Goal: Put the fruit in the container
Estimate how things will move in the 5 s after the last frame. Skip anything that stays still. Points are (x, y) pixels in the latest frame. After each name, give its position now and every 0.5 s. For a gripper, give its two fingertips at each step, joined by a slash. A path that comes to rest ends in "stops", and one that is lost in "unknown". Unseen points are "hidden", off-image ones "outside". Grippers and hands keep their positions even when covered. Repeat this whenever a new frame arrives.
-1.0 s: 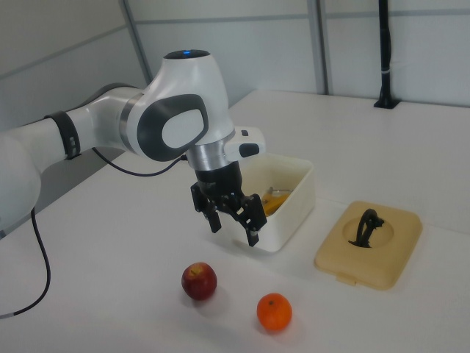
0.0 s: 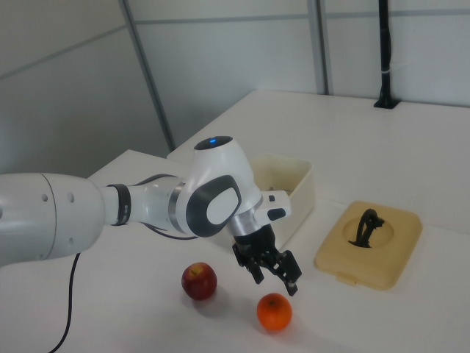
orange: (274, 312) (272, 311) (265, 275) (257, 221) (260, 220) stops
red apple: (199, 281) (199, 281) (199, 281) (199, 281) (199, 281) (199, 281) (199, 281) (199, 281) (199, 281) (204, 272) (222, 240)
gripper: (292, 291)/(262, 280) (288, 313)/(260, 305) (287, 300)/(265, 293) (271, 215)/(250, 201) (269, 200)/(256, 183) (263, 204)/(251, 185) (251, 211)/(232, 198) (221, 248)/(197, 237) (213, 278)/(193, 269) (212, 288)/(192, 280) (223, 228)/(206, 216)

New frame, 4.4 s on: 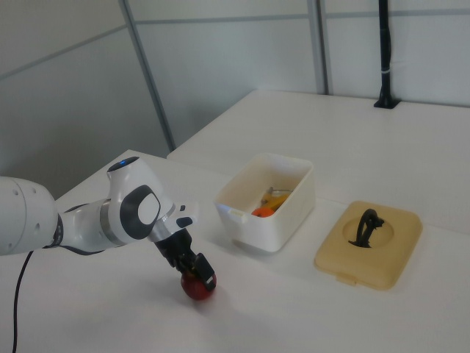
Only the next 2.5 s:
red apple: (198, 282) (217, 249) (235, 217) (250, 193) (254, 200) (256, 204)
gripper: (211, 288)/(192, 280) (217, 254)/(200, 243) (235, 196)/(220, 178) (258, 198)/(247, 176) (255, 198)/(241, 179) (236, 227)/(206, 215)

